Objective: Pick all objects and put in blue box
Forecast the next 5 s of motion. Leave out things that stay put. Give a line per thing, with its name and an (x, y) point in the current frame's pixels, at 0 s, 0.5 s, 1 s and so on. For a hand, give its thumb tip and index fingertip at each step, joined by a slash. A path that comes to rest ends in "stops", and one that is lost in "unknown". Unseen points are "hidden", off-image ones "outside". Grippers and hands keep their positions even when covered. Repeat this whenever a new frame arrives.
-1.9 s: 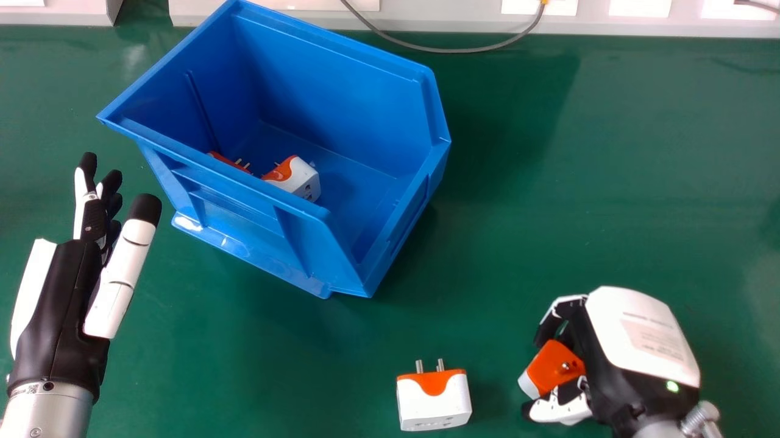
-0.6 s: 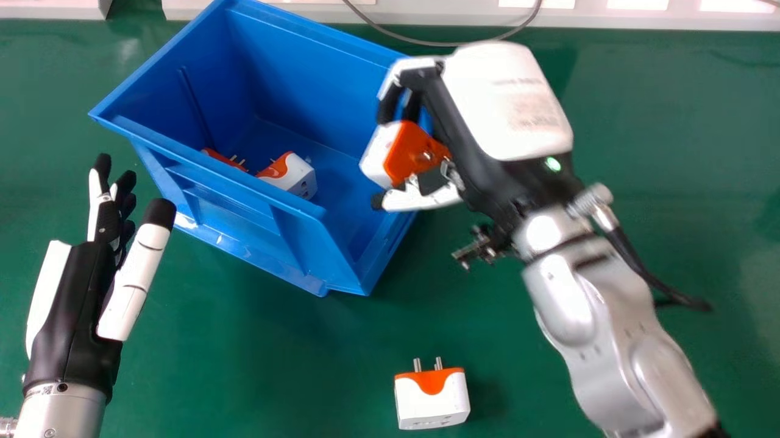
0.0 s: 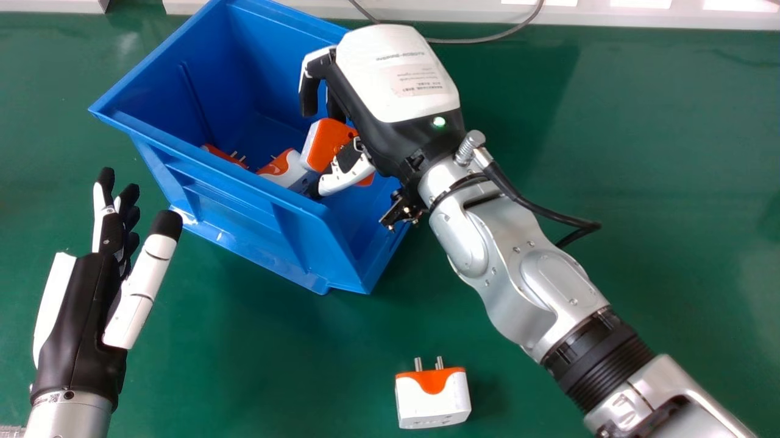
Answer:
white and orange plug adapter: (334, 150) (331, 173) (352, 178) (346, 172) (346, 174) (345, 176) (345, 176) (345, 176) (345, 176) (345, 176) (352, 176)
white and orange plug adapter: (433, 398) (433, 398) (433, 398) (433, 398) (433, 398) (433, 398) (432, 398) (430, 399) (427, 397) (426, 392) (433, 360)
left robot hand: (171, 218)/(106, 173) (177, 220)/(108, 174) (184, 224)/(113, 179) (191, 225)/(118, 179) (196, 228)/(121, 180) (200, 230)/(124, 181) (198, 229)/(123, 181) (197, 230)/(122, 181) (196, 231)/(123, 182) (196, 228)/(123, 180) (196, 225)/(124, 176)
right robot hand: (312, 191)/(308, 112) (319, 207)/(305, 134) (293, 180)/(302, 68) (327, 219)/(365, 61) (378, 318)/(406, 164) (429, 417)/(446, 268) (432, 436)/(436, 294) (436, 437)/(425, 317) (427, 437)/(420, 316) (413, 430)/(410, 304) (424, 398)/(422, 320)

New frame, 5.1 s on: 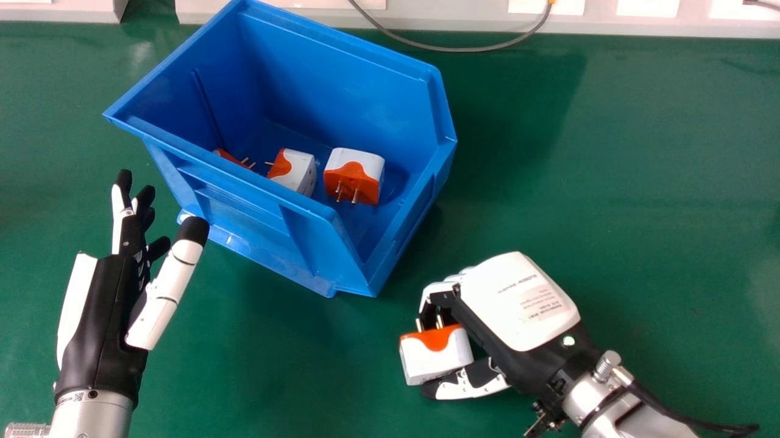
white and orange plug adapter: (353, 176) (355, 176) (346, 176) (343, 174) (344, 173) (345, 172) (345, 172) (349, 169) (359, 164) stops
white and orange plug adapter: (435, 353) (435, 355) (482, 263) (456, 198) (382, 152) (320, 118) (307, 137) (303, 160) (315, 190) (321, 209) (320, 210)
right robot hand: (428, 391)/(425, 325) (429, 394)/(425, 327) (469, 299)/(478, 232) (447, 234)/(453, 166) (384, 187)/(377, 120) (331, 154)/(313, 87) (317, 173)/(303, 105) (318, 190)/(318, 107) (341, 204)/(374, 82) (392, 215)/(444, 83) (484, 223)/(537, 123)

